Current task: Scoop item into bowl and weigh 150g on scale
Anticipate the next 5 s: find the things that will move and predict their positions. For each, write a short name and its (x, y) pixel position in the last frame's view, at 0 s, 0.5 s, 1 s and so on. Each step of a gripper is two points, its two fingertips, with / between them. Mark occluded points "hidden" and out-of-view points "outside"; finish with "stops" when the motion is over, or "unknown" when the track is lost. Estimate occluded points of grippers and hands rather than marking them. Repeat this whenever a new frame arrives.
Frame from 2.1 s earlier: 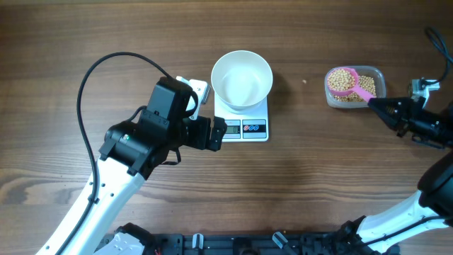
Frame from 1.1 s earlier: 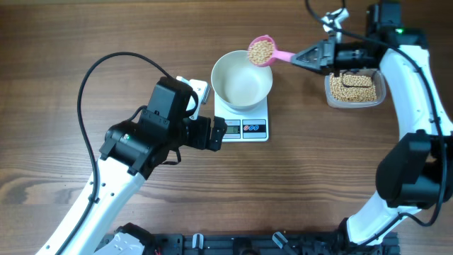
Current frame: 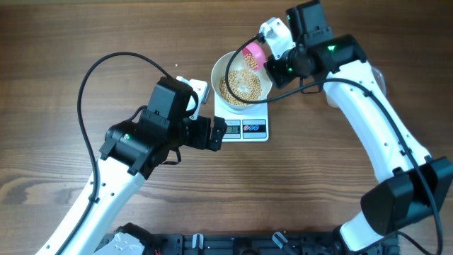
pink measuring scoop: (256, 57) (251, 61) (258, 58) (334, 61) (369, 73) (366, 84) (361, 84) (355, 84) (349, 85) (356, 86) (367, 85)
robot's right gripper: (270, 66)/(270, 66) (268, 69)/(268, 69) (268, 66)/(268, 66) (361, 69)/(362, 69) (381, 88)/(381, 88) (375, 89)/(375, 89) (370, 88)/(371, 88) (357, 89)/(358, 89) (351, 91)/(352, 91) (368, 95)/(369, 96) (385, 97)/(385, 97)

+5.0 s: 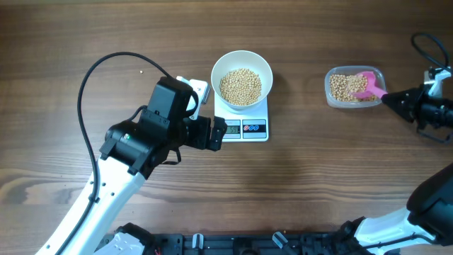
pink measuring scoop: (367, 86) (354, 70) (289, 65) (257, 62) (248, 56) (244, 51) (248, 39) (335, 42) (365, 81) hidden (350, 89)
robot's right gripper: (384, 98)/(384, 98) (391, 84)/(391, 84) (313, 77)/(313, 77) (271, 77)/(272, 77) (271, 70)/(272, 70) (261, 72)/(262, 72) (264, 62)/(264, 62) (346, 62)/(347, 62) (384, 96)/(384, 96) (357, 97)/(358, 97) (357, 96)/(357, 96)

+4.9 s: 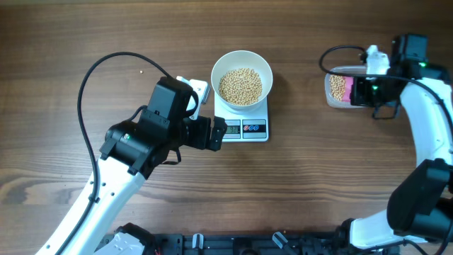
pink measuring scoop: (350, 89) (350, 88) (362, 86) (363, 80) (363, 73) (314, 73) (266, 71) (254, 60) (253, 55) (247, 53) (252, 53)
robot's right gripper: (351, 96)/(352, 96) (357, 97)/(357, 97) (379, 98)/(379, 98) (389, 105)/(389, 105) (390, 98)/(390, 98) (333, 87)/(333, 87) (284, 77)/(284, 77) (270, 73)/(271, 73) (266, 73)/(266, 73) stops

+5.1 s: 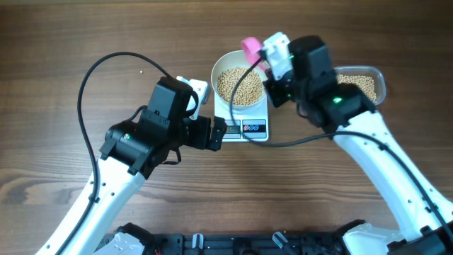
pink measuring scoop: (253, 53) (356, 52) (374, 81) (365, 87) (349, 91) (355, 86) (360, 82) (366, 77) (323, 68) (273, 68) (251, 67)
robot's right gripper: (268, 72)/(268, 72) (364, 71)/(365, 71) (379, 95)/(379, 95) (364, 100)/(364, 100) (350, 98)/(350, 98) (365, 99)/(365, 99) (385, 101)/(385, 101) (385, 95)/(385, 95) (353, 82)/(353, 83) (297, 81)/(297, 81) (276, 73)/(277, 73)

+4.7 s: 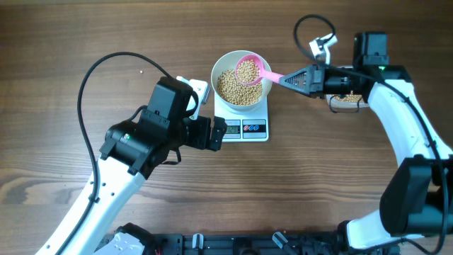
pink measuring scoop: (254, 71) (249, 64) (243, 62) (251, 62) (253, 62) (253, 63) (252, 62) (252, 62) (256, 63) (246, 73) (245, 74)
robot's right gripper: (281, 81)/(281, 81) (265, 78)/(265, 78) (257, 76)/(257, 76) (269, 79)/(269, 79) (267, 76)/(268, 76) (266, 84)/(267, 83) (271, 78)/(271, 78) (270, 78)/(271, 78) (270, 76)/(270, 76) (256, 85)/(256, 85) (250, 92)/(250, 92)

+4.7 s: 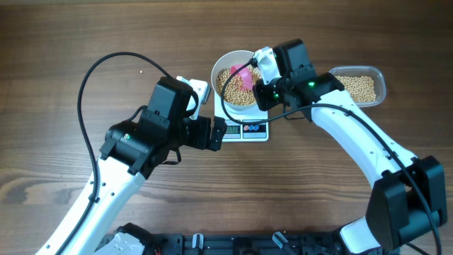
pink measuring scoop: (243, 77) (246, 71) (250, 66) (256, 59) (263, 55) (263, 58) (251, 61) (249, 62) (251, 60) (251, 57) (249, 54)
robot's right gripper: (255, 90)/(255, 90) (248, 92)/(249, 92) (261, 77)/(261, 77) (276, 69)/(276, 69) (284, 70)/(284, 70) (284, 72)/(285, 72) (273, 73)/(273, 73) (269, 74)/(270, 74) stops

